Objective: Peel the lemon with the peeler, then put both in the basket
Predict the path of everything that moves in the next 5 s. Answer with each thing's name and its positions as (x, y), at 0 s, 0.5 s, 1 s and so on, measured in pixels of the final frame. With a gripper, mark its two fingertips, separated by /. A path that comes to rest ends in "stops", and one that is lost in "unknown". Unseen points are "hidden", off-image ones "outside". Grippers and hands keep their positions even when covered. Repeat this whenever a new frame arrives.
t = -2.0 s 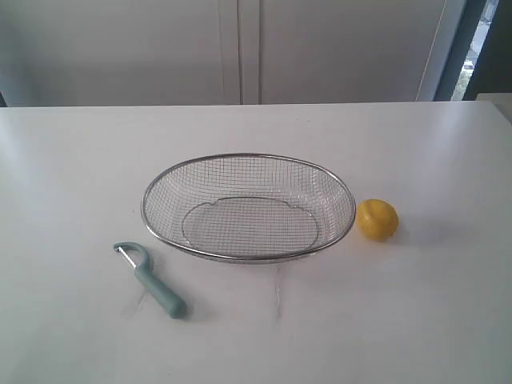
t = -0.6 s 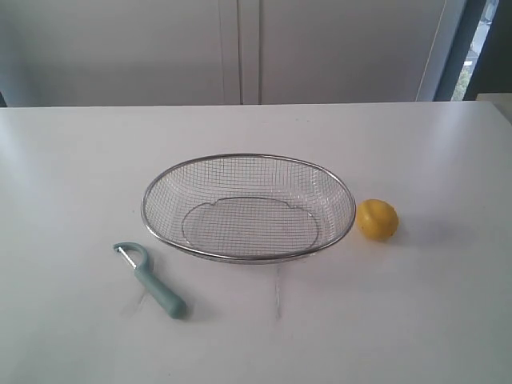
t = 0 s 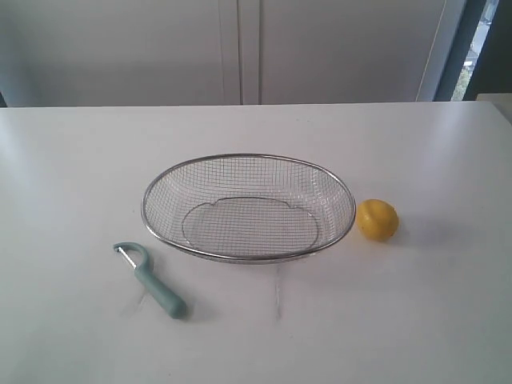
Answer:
robot's right gripper: outside outside outside outside outside outside (500, 128)/(500, 128) (411, 157)/(411, 157) (317, 151)/(317, 151) (232, 161)/(232, 161) (146, 195)/(146, 195)

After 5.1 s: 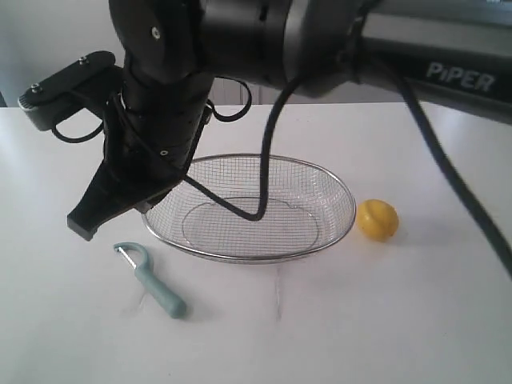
robot's right gripper: (140, 204)/(140, 204) (129, 249)/(129, 249) (128, 277)/(128, 277) (126, 288)/(138, 275) (116, 296)/(146, 266) (126, 301)/(155, 272) (139, 305)/(166, 275) (141, 307)/(168, 278) (138, 309)/(164, 279) (136, 315)/(163, 288) (140, 311)/(156, 296)

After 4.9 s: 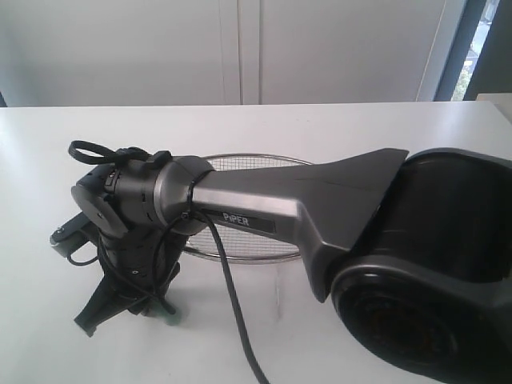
teal peeler: (146, 286) (146, 284) (127, 248) (144, 235) (211, 232) (322, 219) (434, 207) (510, 170) (496, 179) (498, 176) (498, 175)
robot's right gripper: (139, 312)/(157, 294) (140, 307)/(155, 292) (123, 266)/(141, 251) (131, 249)/(149, 231) (211, 255)/(227, 236) (324, 232)/(342, 215) (433, 229)/(456, 214) outside (503, 215)/outside (500, 213)/outside (500, 213)/outside

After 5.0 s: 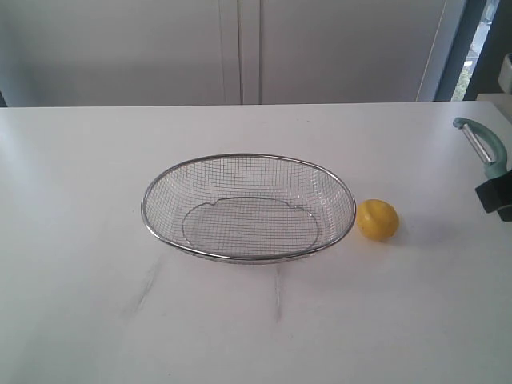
robot's left gripper: outside outside outside outside outside outside (92, 79)/(95, 81) (229, 94)/(232, 96) (351, 96)/(354, 98) (391, 135)/(394, 137) (396, 198)/(398, 201)

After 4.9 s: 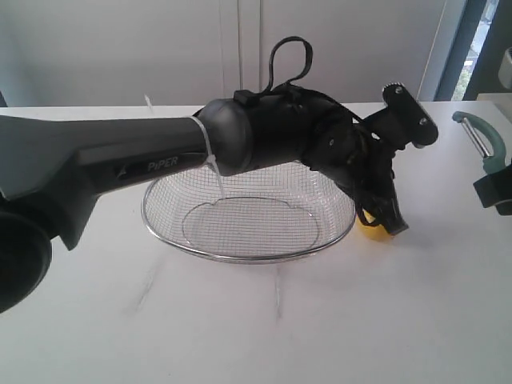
yellow lemon: (377, 219) (377, 219) (377, 219) (377, 219) (377, 219) (377, 219) (378, 219) (378, 215) (356, 194) (323, 170) (271, 122)
oval wire mesh basket: (248, 208) (248, 208) (248, 208) (248, 208) (246, 207) (242, 206) (235, 202) stops
robot's left gripper: (385, 186)/(387, 189) (415, 216)/(417, 219) (397, 209)/(402, 222) (386, 188)/(403, 252) (382, 199)/(396, 260) (379, 196)/(393, 255) (380, 204)/(391, 248) (379, 198)/(391, 243) (378, 183)/(390, 230) (322, 158)/(335, 200) (281, 123)/(297, 156)

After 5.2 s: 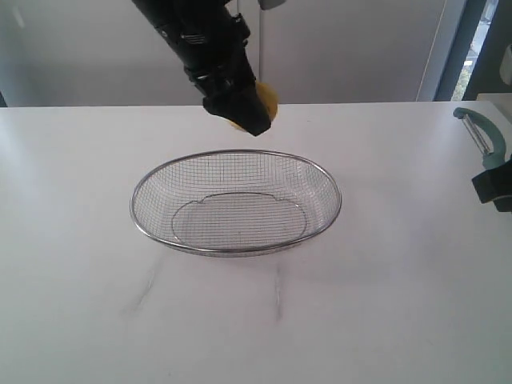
teal peeler: (495, 166) (495, 165) (494, 160) (491, 150) (459, 160) (416, 177) (354, 212) (267, 221) (211, 225) (210, 222) (210, 221)
yellow lemon: (254, 106) (163, 161) (144, 201) (145, 208) (149, 206) (151, 203) (152, 197) (154, 189) (154, 182) (153, 180) (152, 170)
robot's left gripper: (252, 100)/(267, 132) (161, 154)/(170, 193) (147, 206)/(154, 253) (153, 199)/(162, 243) (152, 200)/(174, 231) (152, 195)/(175, 225) (152, 188)/(176, 217) (152, 181)/(179, 209) (151, 173)/(180, 199) (152, 173)/(180, 199) (148, 162)/(180, 186)
robot's right gripper: (495, 203)/outside (495, 203)/outside (495, 199)/outside (487, 172)/outside (448, 172)/(471, 171) (405, 193)/(426, 194) (340, 230)/(357, 229) (254, 252)/(272, 247) (197, 251)/(218, 246) (196, 248)/(217, 244) (196, 243)/(218, 239)

